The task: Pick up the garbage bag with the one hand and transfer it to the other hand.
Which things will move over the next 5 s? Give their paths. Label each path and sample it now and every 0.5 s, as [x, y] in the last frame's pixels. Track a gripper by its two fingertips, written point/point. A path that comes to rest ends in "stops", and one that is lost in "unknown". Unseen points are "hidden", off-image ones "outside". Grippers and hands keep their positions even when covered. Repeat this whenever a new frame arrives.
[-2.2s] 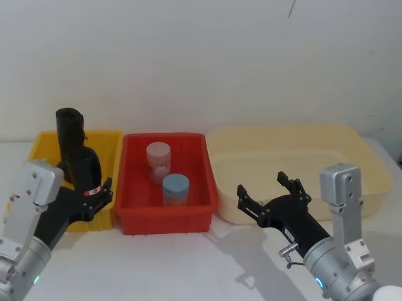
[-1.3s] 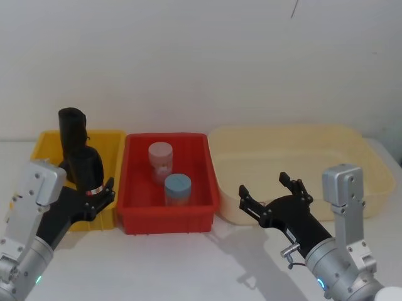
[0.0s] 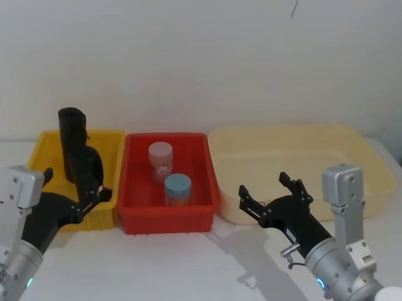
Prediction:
black garbage bag roll: [89, 181] [89, 181] [91, 180] [94, 178] [96, 167] [105, 137] [143, 135] [181, 133] [203, 131] [221, 130] [229, 130]
robot's left gripper: [53, 168]/[96, 182] [56, 161]/[99, 173] [65, 152]/[104, 164] [88, 150]/[110, 158] [94, 141]/[111, 148] [101, 98]/[117, 107] [146, 85]/[160, 96] [188, 98]/[200, 108] [210, 99]/[222, 109] [236, 95]/[248, 106] [236, 96]/[248, 107]

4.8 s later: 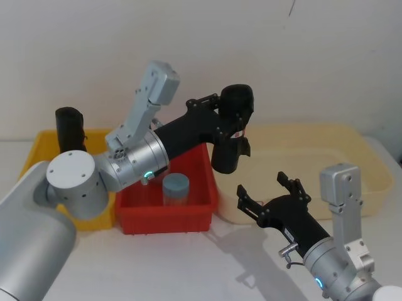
black garbage bag roll: [232, 129] [224, 130] stops
robot's left gripper: [240, 95]/[252, 106] [231, 96]/[243, 107] [228, 97]/[240, 107] stops
robot's right gripper: [239, 185]/[278, 171] [239, 185]/[278, 171] [235, 183]/[274, 170] [222, 179]/[261, 165] [211, 172]/[250, 157] [202, 166]/[240, 152] [201, 161]/[238, 150] [197, 153]/[235, 143] [195, 147]/[230, 137] [202, 144]/[222, 138] [202, 144]/[221, 139]

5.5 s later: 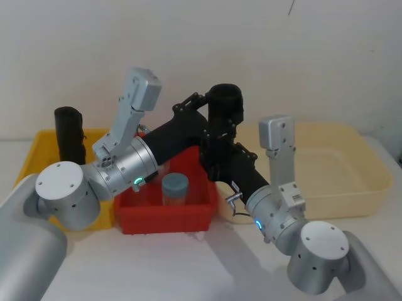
black garbage bag roll: [222, 129] [237, 123] [266, 116] [300, 131] [304, 142] stops
robot's left gripper: [221, 92]/[245, 112] [218, 90]/[248, 115] [218, 90]/[248, 115] [218, 90]/[248, 115] [218, 90]/[248, 115] [216, 90]/[246, 115] [189, 85]/[223, 110] [136, 86]/[176, 109] [67, 101]/[115, 119] [41, 107]/[92, 124] [32, 110]/[84, 125]
robot's right gripper: [203, 142]/[222, 136] [210, 137]/[229, 133] [242, 128]/[261, 125] [287, 117]/[305, 116] [306, 111]/[338, 109] [297, 110]/[333, 107] [274, 123]/[309, 116] [242, 146]/[276, 134] [218, 161]/[252, 145] [199, 170]/[231, 148] [175, 184]/[205, 157]

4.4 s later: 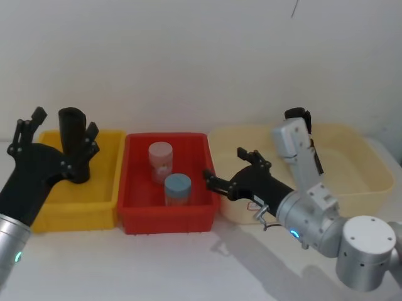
toothpick jar with blue lid: [177, 191] [177, 191] [177, 191] [177, 191] [177, 191] [177, 191] [177, 191] [177, 191] [180, 185] [187, 169] [217, 167]
robot's left gripper: [44, 106]/[95, 123] [33, 109]/[85, 125] [30, 110]/[83, 126] stops
robot's right gripper: [203, 167]/[236, 147] [179, 181]/[210, 154] [164, 188]/[193, 163] [154, 185]/[184, 163] [151, 183]/[180, 161] [152, 184]/[181, 162] [154, 187]/[183, 165] [158, 188]/[184, 168] [164, 183]/[183, 170] [168, 149]/[189, 138] [204, 105]/[226, 97]

